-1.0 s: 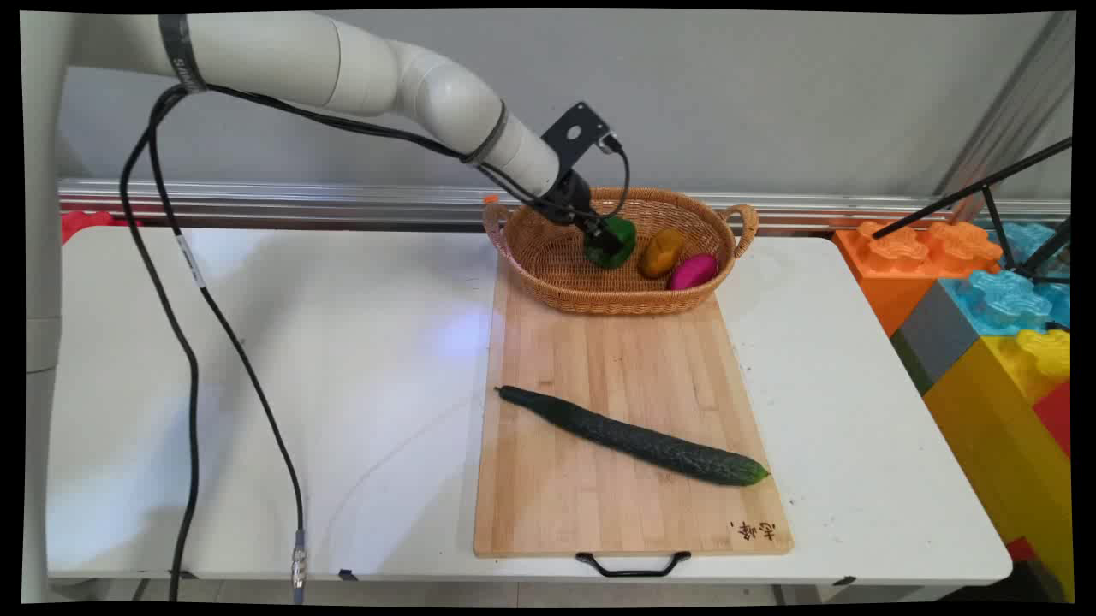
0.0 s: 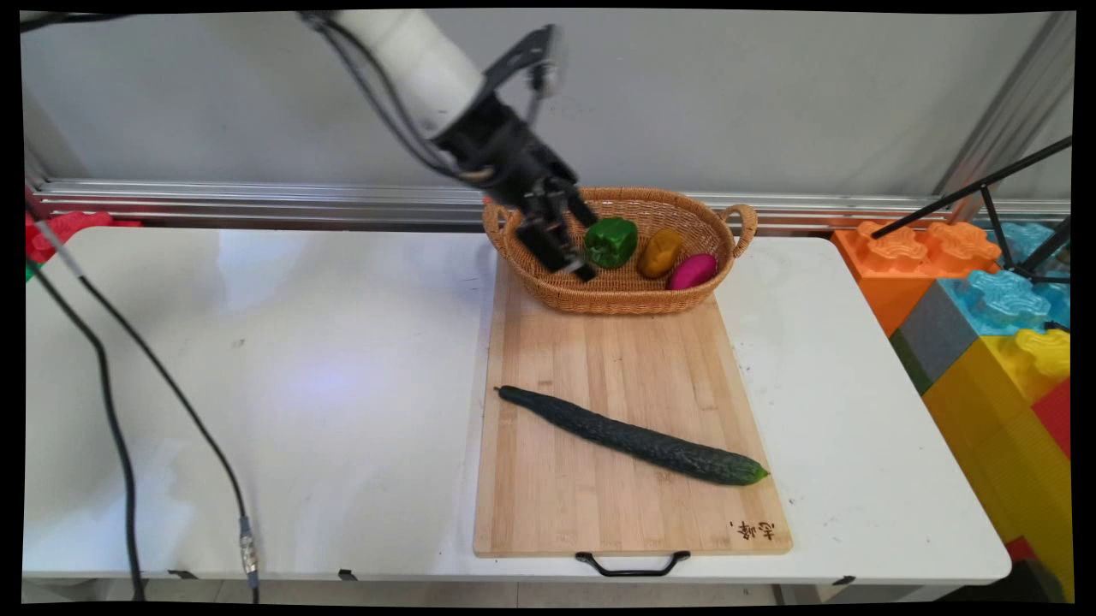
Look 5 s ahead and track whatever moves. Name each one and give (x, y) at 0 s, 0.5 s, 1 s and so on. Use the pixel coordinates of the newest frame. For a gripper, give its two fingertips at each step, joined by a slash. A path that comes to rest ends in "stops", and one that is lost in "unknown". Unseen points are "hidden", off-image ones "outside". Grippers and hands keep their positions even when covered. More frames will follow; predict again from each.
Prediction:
long dark green cucumber: (635, 440) (635, 440) (635, 440) (635, 440) (635, 440) (640, 433) (664, 382) (693, 276) (673, 250) (654, 224) (642, 209)
black robot gripper: (589, 277)/(592, 221) (505, 343)/(531, 284) (515, 398)/(544, 338) (562, 429)/(587, 368) (595, 443)/(612, 394) (611, 435)/(622, 413) (631, 386)/(643, 366) (664, 286)/(672, 262) (651, 260)/(659, 240) (639, 234)/(646, 217) (632, 219)/(639, 204)

